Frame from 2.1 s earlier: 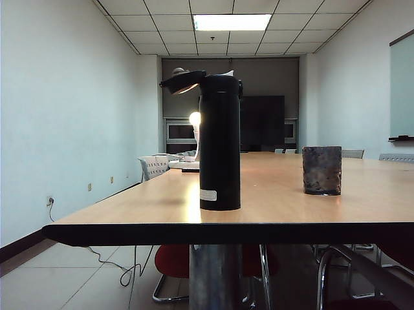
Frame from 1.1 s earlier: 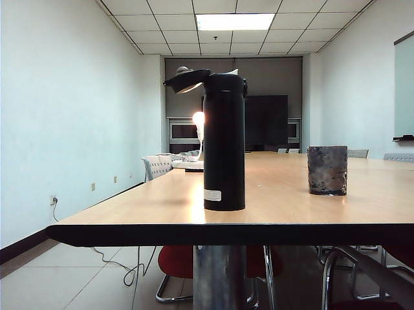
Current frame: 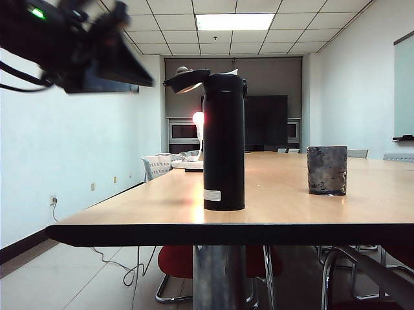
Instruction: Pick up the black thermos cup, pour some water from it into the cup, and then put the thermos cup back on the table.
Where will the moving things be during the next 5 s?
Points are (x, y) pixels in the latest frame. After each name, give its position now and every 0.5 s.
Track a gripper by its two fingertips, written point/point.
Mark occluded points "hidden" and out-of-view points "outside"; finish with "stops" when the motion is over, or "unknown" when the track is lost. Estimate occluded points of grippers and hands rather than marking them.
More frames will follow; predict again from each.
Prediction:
black thermos cup: (224, 141) (224, 141) (224, 141) (224, 141) (226, 141) (229, 141) (234, 141) (246, 127) (254, 119) (257, 118) (260, 119)
robot's left gripper: (138, 89)/(152, 83) (163, 118)/(199, 104) (186, 141)/(228, 132) (192, 159)/(235, 154) (211, 155)/(252, 150) (218, 166)/(259, 162) (229, 160)/(259, 157) (231, 116)/(259, 118) (241, 129)/(265, 139) (231, 135)/(255, 148) (246, 125)/(270, 136)

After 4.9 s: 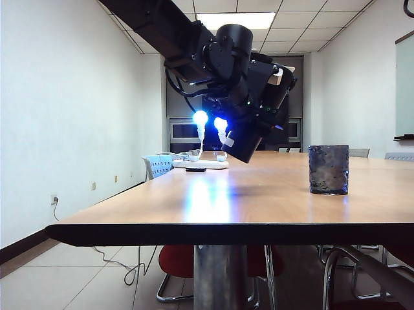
black thermos cup: (259, 114) (266, 139) (270, 145) (272, 144) (277, 140) (274, 138) (270, 135) (270, 131) (270, 127) (272, 124) (272, 123)
robot's left gripper: (243, 121)/(267, 132) (253, 147)/(275, 163) (251, 145)/(271, 163) (254, 146)/(274, 163) (262, 136)/(275, 160) (255, 131)/(261, 157) (254, 126)/(258, 153) (257, 120)/(258, 147) (260, 115)/(259, 142) (264, 109)/(259, 136) (265, 108)/(259, 135)
robot's right gripper: outside outside outside outside outside (413, 35)/(413, 35) (413, 35)/(413, 35) (413, 35)/(413, 35) (413, 36)/(413, 36) (413, 36)/(413, 36) (406, 38)/(406, 38)

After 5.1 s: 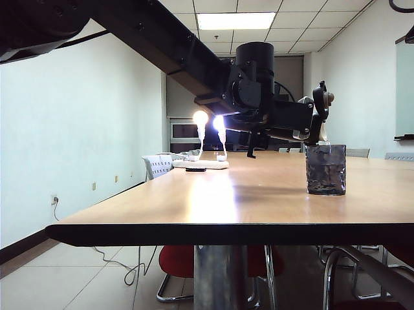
black thermos cup: (272, 123) (272, 122) (273, 121) (273, 121) (274, 121) (278, 125) (246, 69) (223, 71) (228, 77) (237, 116) (243, 136)
robot's left gripper: (265, 108)/(259, 135) (266, 107)/(259, 134) (267, 106)/(259, 133) (269, 105)/(259, 131) (270, 105)/(261, 131) (270, 113)/(267, 141) (226, 70)/(246, 90) (201, 81)/(227, 91) (216, 88)/(243, 89) (228, 130)/(254, 129) (232, 141)/(264, 140)

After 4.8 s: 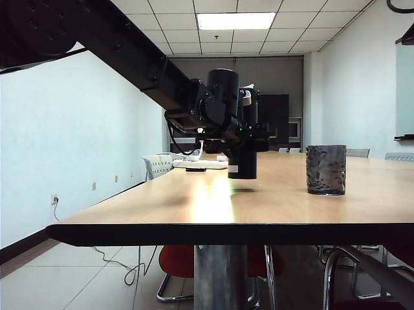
black thermos cup: (243, 132) (244, 141) stops
robot's left gripper: (231, 146)/(261, 145) (227, 150)/(262, 152) (233, 80)/(235, 80) outside outside outside outside (25, 68)/(28, 68) outside outside outside
robot's right gripper: (402, 39)/(402, 39) (402, 39)/(402, 39) (407, 41)/(407, 41) outside outside outside stops

